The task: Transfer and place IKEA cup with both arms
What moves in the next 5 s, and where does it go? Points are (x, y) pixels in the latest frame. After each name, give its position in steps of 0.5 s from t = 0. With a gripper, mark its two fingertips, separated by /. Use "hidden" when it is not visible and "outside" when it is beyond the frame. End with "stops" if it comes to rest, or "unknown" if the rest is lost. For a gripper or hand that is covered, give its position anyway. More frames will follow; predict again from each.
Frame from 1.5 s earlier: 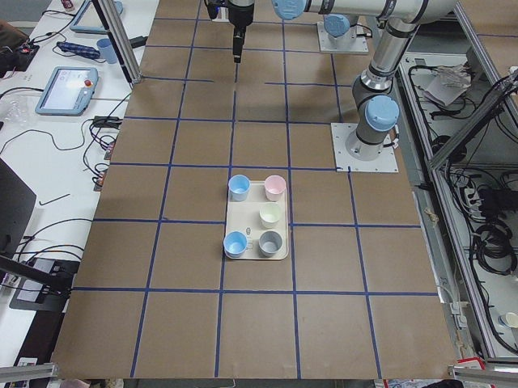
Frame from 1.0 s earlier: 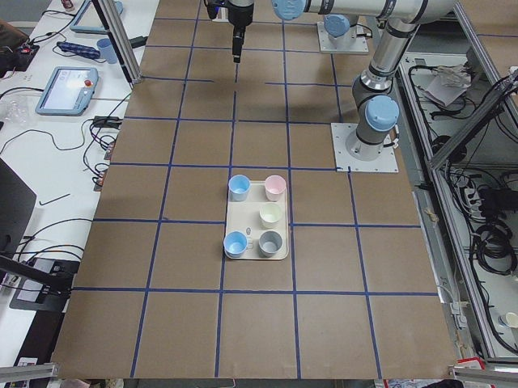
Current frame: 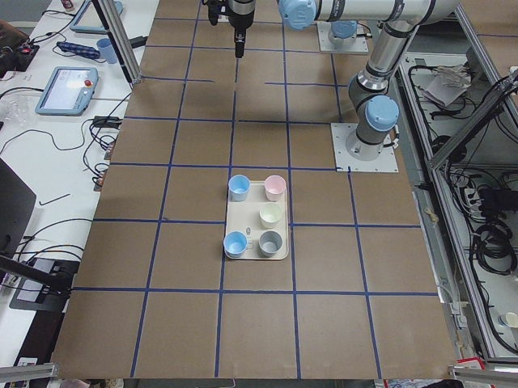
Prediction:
robot's left gripper: (239, 58)/(239, 35) (241, 50)/(238, 23) (240, 42)/(235, 15) (241, 26)/(237, 0) (246, 21)/outside (253, 9)/outside (256, 3)/outside (254, 1)/outside outside outside outside

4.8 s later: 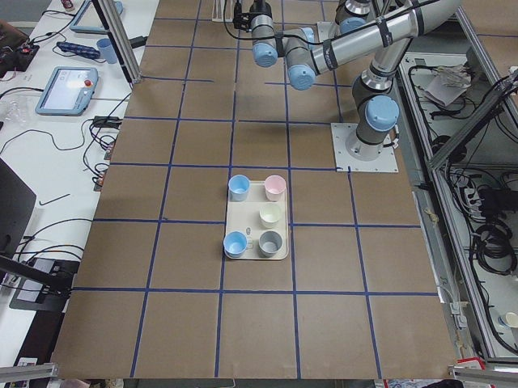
yellow cup: hidden hidden hidden hidden hidden (240, 55) (242, 77) (244, 108) (245, 135) (243, 166) (240, 196)
robot's left gripper: outside outside outside outside outside (247, 36)/(247, 35) (242, 83)/(242, 82) (245, 118)/(245, 117) (241, 154)/(241, 153) (236, 194)/(236, 193) (234, 217)/(235, 216)

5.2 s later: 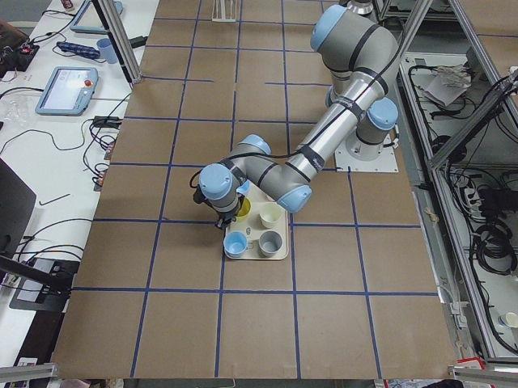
robot's left gripper: (235, 219)/(235, 219) (236, 222)/(237, 221) (238, 222)/(239, 220) (235, 227)/(244, 213) (234, 225)/(243, 210) (232, 216)/(242, 198) (219, 173)/(229, 155) (217, 114)/(225, 95) (230, 75)/(234, 58) (236, 68)/(238, 51) (239, 65)/(240, 48)

